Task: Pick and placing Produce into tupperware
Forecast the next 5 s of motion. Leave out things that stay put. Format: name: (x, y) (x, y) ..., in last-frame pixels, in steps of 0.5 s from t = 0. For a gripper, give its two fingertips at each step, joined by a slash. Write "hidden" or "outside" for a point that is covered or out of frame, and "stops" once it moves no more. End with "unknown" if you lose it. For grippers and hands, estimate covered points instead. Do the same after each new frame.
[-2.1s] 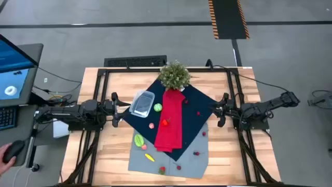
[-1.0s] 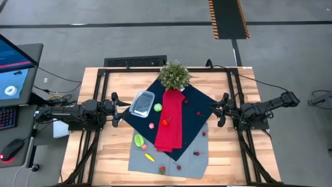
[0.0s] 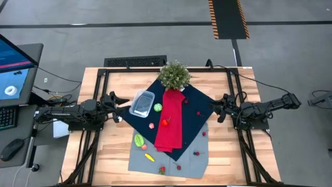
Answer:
robot's left gripper: (130, 100)/(131, 105) (130, 101)/(131, 106) (130, 100)/(131, 105) (132, 103)/(133, 109) (138, 106)/(139, 112) (140, 106)/(140, 112) (139, 105)/(140, 112) stops
robot's right gripper: (207, 104)/(208, 101) (207, 107)/(207, 104) (206, 117)/(206, 113) (200, 129)/(200, 125) (207, 149)/(206, 145) (203, 154)/(202, 150) (202, 156)/(201, 153) (199, 155)/(199, 155) (197, 150)/(196, 149) (201, 155)/(200, 150) (205, 159)/(205, 152)

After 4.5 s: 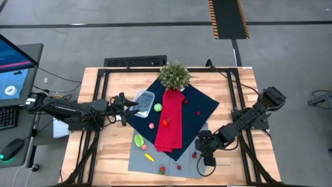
dark red cherry: (194, 156) (194, 156) (194, 156) (194, 156) (193, 155) (184, 151) (171, 138) (160, 125) (158, 121) stops
robot's left gripper: (139, 103)/(140, 109) (139, 103)/(140, 109) (139, 103)/(140, 109) (139, 103)/(140, 109) (139, 103)/(140, 109) (139, 103)/(140, 109) (140, 108)/(140, 114) (145, 112)/(144, 119) (156, 114)/(155, 122) stops
robot's right gripper: (201, 155)/(200, 150) (205, 159)/(205, 152) (200, 159)/(200, 153) (200, 159)/(200, 154) (198, 155)/(198, 155) (188, 147)/(188, 147) (170, 127)/(170, 126) (163, 122)/(163, 122) (163, 120)/(163, 120) stops

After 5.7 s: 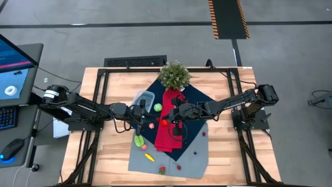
dark red cherry: (158, 119) (158, 119) (158, 115) (153, 112) (146, 109) hidden hidden hidden hidden hidden hidden
robot's left gripper: (157, 118)/(157, 120) (157, 117)/(157, 118) (157, 115)/(157, 116) (153, 104)/(154, 105) (146, 101)/(147, 102) (143, 100)/(145, 102) (147, 100)/(151, 104) (156, 117)/(156, 124) (157, 112)/(155, 119) stops
robot's right gripper: (162, 118)/(162, 118) (162, 120)/(162, 118) (165, 122)/(165, 119) (169, 129)/(169, 123) (170, 131)/(170, 126) (170, 131)/(170, 126) (172, 132)/(172, 127) (191, 127)/(190, 122) (201, 128)/(200, 124) (207, 133)/(208, 129) (209, 130)/(210, 128)

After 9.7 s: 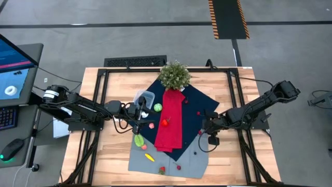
dark red cherry: (200, 132) (199, 132) (189, 128) (180, 123) (172, 118) (168, 117) (168, 117) (168, 117) (168, 116) (168, 115) (159, 100)
robot's left gripper: (157, 113)/(156, 120) (157, 113)/(156, 120) (157, 111)/(156, 118) (157, 111)/(157, 117) (161, 111)/(161, 118) (169, 113)/(169, 119) (169, 112)/(169, 119) (169, 113)/(169, 117) (169, 114)/(169, 117) (169, 113)/(169, 115) (158, 98)/(160, 100)
robot's right gripper: (205, 132)/(205, 131) (204, 131)/(204, 131) (194, 127)/(194, 127) (181, 118)/(181, 118) (173, 116)/(173, 116) (173, 115)/(173, 115) (173, 117)/(173, 117) (173, 117)/(173, 117) (173, 117)/(173, 116) (175, 120)/(175, 117) (178, 123)/(178, 115)

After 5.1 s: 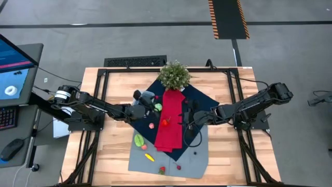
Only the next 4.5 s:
dark red cherry: (157, 97) (150, 99) hidden hidden hidden hidden hidden (146, 106) stops
robot's left gripper: (155, 96)/(157, 98) (147, 100)/(149, 101) (143, 101)/(146, 102) (145, 99)/(151, 103) (157, 105)/(161, 111) (162, 109)/(166, 114) (163, 108)/(167, 114) (169, 112)/(172, 117) (168, 112)/(172, 117) (167, 114)/(171, 119)
robot's right gripper: (178, 123)/(178, 115) (178, 125)/(178, 117) (177, 126)/(178, 119) (179, 127)/(179, 120) (180, 127)/(180, 122) (181, 127)/(181, 122) (184, 128)/(183, 123) stops

